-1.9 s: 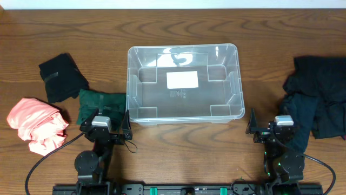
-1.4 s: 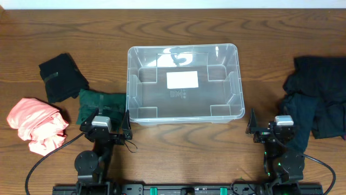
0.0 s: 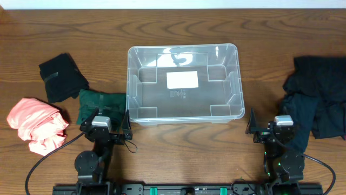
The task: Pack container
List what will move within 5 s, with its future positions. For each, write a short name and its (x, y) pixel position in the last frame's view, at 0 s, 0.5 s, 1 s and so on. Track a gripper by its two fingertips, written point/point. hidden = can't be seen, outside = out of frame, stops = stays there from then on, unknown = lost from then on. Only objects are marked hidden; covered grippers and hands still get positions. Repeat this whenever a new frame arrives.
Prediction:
navy taped folded garment: (296, 122) (295, 123) (291, 125) (291, 125) (288, 116) (284, 86) (223, 63) (199, 90) (197, 97) stops
robot's left gripper: (100, 104)/(129, 109) (102, 114)/(130, 115) (85, 105)/(117, 102) (90, 105)/(120, 101) stops
robot's right gripper: (252, 109)/(282, 108) (257, 109)/(287, 109) (270, 101)/(303, 104) (276, 108)/(303, 117) (282, 127)/(292, 130) (286, 110)/(286, 110) (226, 65)/(226, 64) (202, 102)/(209, 95) (241, 67)/(272, 60) (291, 97)/(318, 102) (303, 102)/(329, 108)

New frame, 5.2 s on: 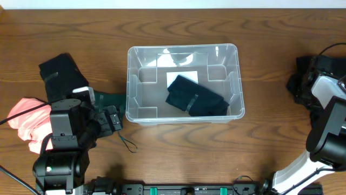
large black garment: (323, 94) (307, 91) (243, 84) (178, 77) (180, 88) stops
red plaid garment: hidden hidden hidden (336, 96) (336, 96) (336, 96) (336, 96) (336, 96) (337, 94) (322, 64) (268, 34)
robot's right gripper: (309, 102)/(327, 107) (318, 102)/(319, 103) (288, 57)/(289, 57) (200, 68)/(201, 68) (182, 92)/(201, 73) (270, 46)/(306, 43) (319, 81)/outside (323, 101)/outside (340, 106)/outside (334, 96)/(339, 98) (267, 38)/(272, 37)

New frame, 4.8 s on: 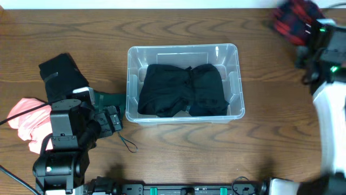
red plaid garment: (300, 23) (219, 51) (176, 73) stops
green taped folded garment: (102, 109) (102, 109) (102, 109) (102, 109) (102, 109) (102, 109) (102, 109) (104, 107) (100, 92) (159, 80) (209, 84)
robot's left gripper: (90, 106)/(120, 102) (90, 106)/(120, 102) (90, 106)/(120, 102) (90, 106)/(120, 102) (90, 106)/(120, 102) (90, 106)/(120, 102) (80, 113)/(100, 93) (99, 112)/(108, 96) (99, 96)/(100, 95) (142, 74)/(144, 75) (215, 82)/(217, 83)
robot's right gripper: (310, 50)/(315, 50) (201, 60)/(204, 57) (181, 88)/(195, 75) (178, 55)/(185, 50) (165, 84)/(170, 81) (162, 87)/(177, 77) (230, 53)/(262, 47) (257, 56)/(289, 56) (257, 57)/(289, 57) (274, 57)/(306, 63) (274, 60)/(306, 66)

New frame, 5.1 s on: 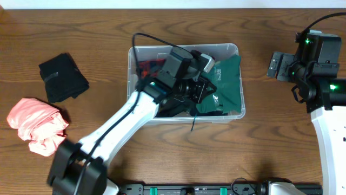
green taped folded garment: (217, 86) (217, 88) (217, 91) stops
pink garment: (38, 125) (38, 125) (38, 125) (38, 125) (38, 125) (38, 125) (38, 125) (41, 123) (49, 113) (105, 66) (191, 80)
robot's left gripper: (218, 83)/(220, 84) (215, 91)/(221, 95) (198, 82)/(218, 96) (219, 72)/(220, 72) (222, 82)/(227, 86) (115, 62)/(148, 66) (15, 116)/(31, 90) (27, 131)/(36, 108) (45, 105)/(46, 103) (123, 60)/(125, 60) (193, 80)/(195, 81)
robot's right gripper: (274, 60)/(306, 66) (274, 60)/(306, 66) (274, 60)/(306, 66) (274, 60)/(306, 66) (274, 61)/(306, 67) (274, 61)/(305, 67) (274, 61)/(305, 67) (274, 61)/(305, 67) (285, 61)/(316, 71) (304, 63)/(331, 78) (303, 63)/(330, 78)

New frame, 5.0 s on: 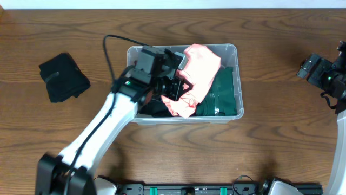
small black taped garment: (64, 77) (64, 77) (64, 77) (64, 77) (66, 76) (69, 74) (91, 75) (142, 79) (151, 86) stops
robot's left gripper: (193, 80)/(195, 81) (186, 79)/(196, 79) (88, 55)/(116, 44) (30, 79)/(47, 61) (47, 79)/(59, 67) (55, 74)/(56, 73) (64, 46)/(65, 45) (139, 61)/(139, 61) (142, 73)/(155, 73) (127, 40)/(129, 40) (200, 47)/(201, 48)

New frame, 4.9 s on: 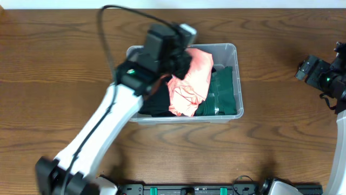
robot's left gripper: (195, 47)/(195, 47) (202, 64)/(203, 64) (184, 56)/(190, 59) (195, 92)/(198, 94) (167, 69)/(187, 79) (80, 57)/(112, 54) (71, 72)/(106, 68) (76, 127)/(111, 126) (81, 140)/(115, 139) stops
robot's right gripper: (301, 65)/(327, 79) (300, 65)/(327, 79) (300, 65)/(327, 79) (300, 65)/(326, 79) (299, 65)/(326, 78) (261, 59)/(291, 60) (267, 74)/(299, 74) (261, 135)/(294, 134) (260, 141)/(292, 140) (258, 125)/(290, 123) (254, 109)/(283, 108)

